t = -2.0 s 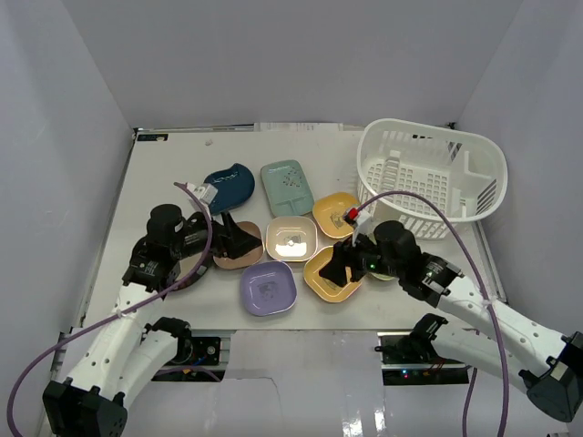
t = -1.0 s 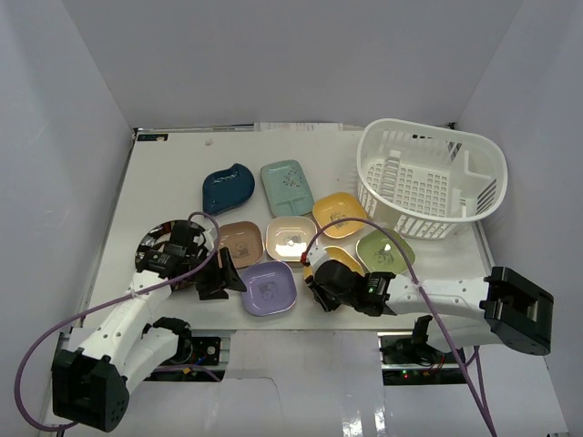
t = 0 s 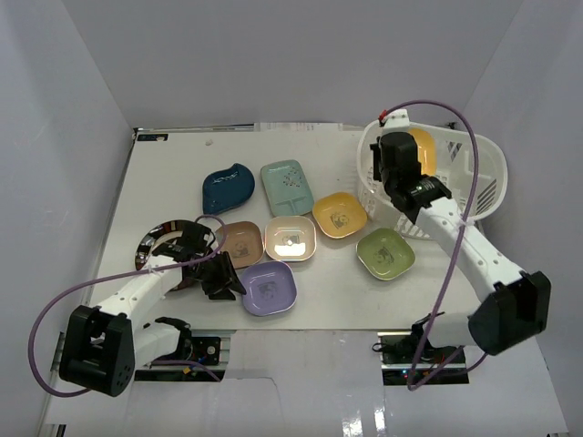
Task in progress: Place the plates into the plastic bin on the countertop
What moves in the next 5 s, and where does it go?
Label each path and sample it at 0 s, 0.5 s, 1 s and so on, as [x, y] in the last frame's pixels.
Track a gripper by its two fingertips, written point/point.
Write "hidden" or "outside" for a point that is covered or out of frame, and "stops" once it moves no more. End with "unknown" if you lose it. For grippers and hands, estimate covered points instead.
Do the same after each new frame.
yellow square plate: [410, 153] [418, 181] [426, 193] [426, 193] [426, 193] [426, 194] [425, 196] [424, 196] [424, 196] hidden [424, 196]
green square plate: [385, 253] [385, 253] [385, 253] [385, 253] [384, 238] [399, 170] [421, 191] stops
purple square plate: [269, 289] [269, 289] [269, 289] [272, 284] [279, 255] [293, 231] [311, 214] [313, 216] [320, 209] [337, 189] [417, 171]
robot's left gripper: [235, 297]/[245, 292] [235, 300]/[248, 293] [239, 297]/[251, 292] [248, 296]/[248, 296] [255, 257]/[255, 257] [273, 234]/[273, 234] [289, 216]/[289, 216] [289, 221]/[289, 221] [294, 216]/[294, 216] [269, 213]/[293, 211] [220, 264]/[245, 253]
robot's right gripper: [382, 160]/[382, 160] [400, 180]/[405, 180] [361, 195]/[375, 194] [356, 263]/[374, 260] [352, 255]/[352, 255] [395, 147]/[395, 147] [400, 169]/[411, 170] [358, 182]/[380, 179] [340, 212]/[343, 211] [366, 179]/[366, 179] [444, 183]/[444, 183]

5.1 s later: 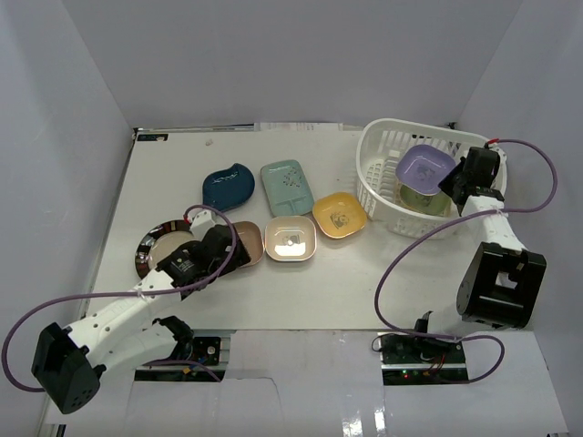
purple square plate: [425, 169] [425, 183] [424, 191] [424, 191] [424, 191] [424, 191] [424, 191] hidden hidden hidden hidden
cream square plate: [291, 239] [291, 239] [291, 239] [291, 236] [291, 229] [410, 175] [434, 173] [424, 190] stops
brown square plate: [238, 245] [238, 248] [237, 253] [237, 259] [237, 259] [236, 259] [234, 258] [237, 258] [252, 260] [262, 262] [264, 263]
robot's left gripper: [220, 263]/[245, 252] [219, 262]/[242, 247] [217, 268]/[237, 254] [224, 253]/[245, 242] [229, 272]/[249, 266] [245, 264]/[266, 263] [250, 267]/[258, 267] [257, 261]/[259, 262] [274, 272]/[275, 273] [280, 274]/[281, 275] [282, 276]/[283, 276]
robot's right gripper: [445, 183]/[445, 183] [437, 180]/[453, 191] [313, 211]/[324, 205] [287, 266]/[295, 249] [283, 253]/[283, 253] [390, 161]/[390, 161] [406, 168]/[419, 169] [344, 189]/[362, 186] [293, 250]/[309, 243] [284, 261]/[297, 258] [287, 254]/[299, 251]

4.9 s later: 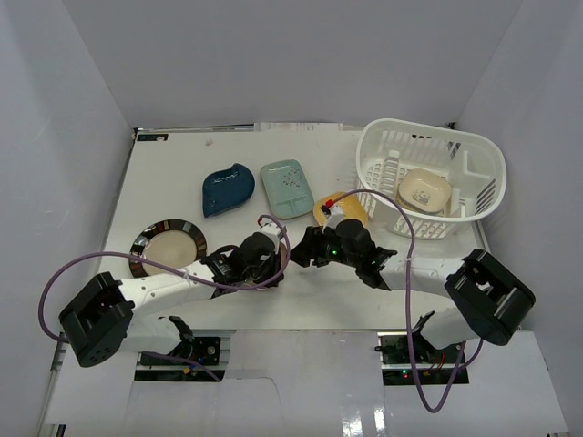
brown square plate: [264, 263] [267, 259] [285, 237] [417, 149] [424, 178] [424, 189] stops
dark blue leaf-shaped plate: [228, 188] [228, 188] [228, 188] [228, 188] [228, 188] [228, 188] [230, 186] [225, 191] [234, 194] [247, 205] [319, 184]
robot's left gripper: [282, 276]/[283, 276] [284, 276]/[285, 277] [267, 249]/[291, 251] [245, 202]/[264, 195] [201, 190]/[217, 178] [199, 191]/[213, 181] [210, 192]/[212, 191] [204, 198]/[205, 197] [212, 202]/[213, 201] [219, 217]/[220, 216] [238, 228]/[250, 223]
robot's right gripper: [287, 255]/[299, 252] [285, 248]/[286, 248] [309, 225]/[309, 225] [447, 159]/[447, 159] [449, 187]/[451, 189] [410, 162]/[429, 173] [305, 234]/[321, 229] [264, 221]/[285, 217] [256, 199]/[278, 199] [264, 199]/[265, 199] [353, 174]/[354, 175]

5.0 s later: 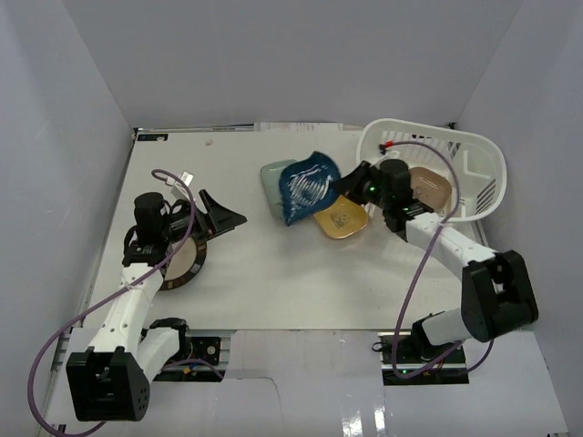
dark blue leaf-shaped plate: [309, 187] [415, 163] [415, 178] [414, 184] stops
yellow square plate: [340, 215] [340, 215] [340, 215] [340, 215] [339, 216] [340, 213] [383, 168] [404, 179] [411, 181] stops
pale teal rectangular plate: [287, 188] [287, 188] [287, 188] [287, 188] [287, 188] [287, 188] [289, 191] [295, 197] [310, 201] [319, 208] [388, 174]
robot's left gripper: [234, 225]/[246, 219] [242, 240]/[258, 240] [235, 241]/[255, 238] [241, 232]/[256, 224] [249, 209]/[265, 198] [257, 202]/[273, 191] [271, 195]/[271, 195] [270, 206]/[270, 206] [292, 201]/[292, 201] [297, 213]/[300, 212] [251, 215]/[276, 219]
robot's right gripper: [331, 184]/[332, 185] [440, 169]/[441, 170] [435, 174]/[448, 187] [367, 159]/[377, 160] [316, 239]/[332, 229] [313, 236]/[313, 236] [385, 169]/[385, 169] [384, 180]/[401, 177] [349, 191]/[374, 187] [332, 210]/[333, 210] [395, 166]/[397, 167]

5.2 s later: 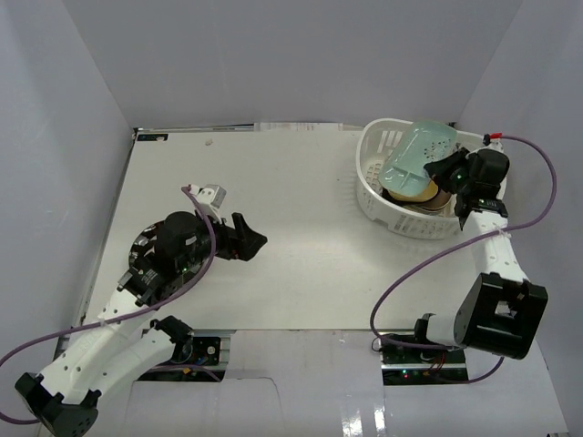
pale teal rectangular plate: [418, 158] [411, 182] [408, 184] stops
round dark-rimmed plate: [168, 254] [168, 254] [168, 254] [168, 254] [182, 250] [222, 240] [394, 148] [425, 170] [421, 177] stops
robot's left gripper: [241, 232]/[266, 238] [239, 238]/[265, 245] [234, 233]/[260, 239] [187, 196]/[216, 198] [194, 210]/[223, 209] [189, 201]/[217, 202] [226, 234]/[252, 239] [232, 238]/[257, 244] [233, 238]/[258, 245] [236, 230]/[262, 236] [226, 205]/[252, 214]
robot's right gripper: [426, 166]/[428, 167] [428, 174]/[441, 188] [354, 163]/[375, 168] [214, 248]/[233, 243] [196, 250]/[197, 250] [246, 236]/[246, 236] [442, 159]/[443, 160] [443, 189]/[444, 189] [443, 172]/[451, 193] [468, 157]/[481, 180] [388, 182]/[388, 182]

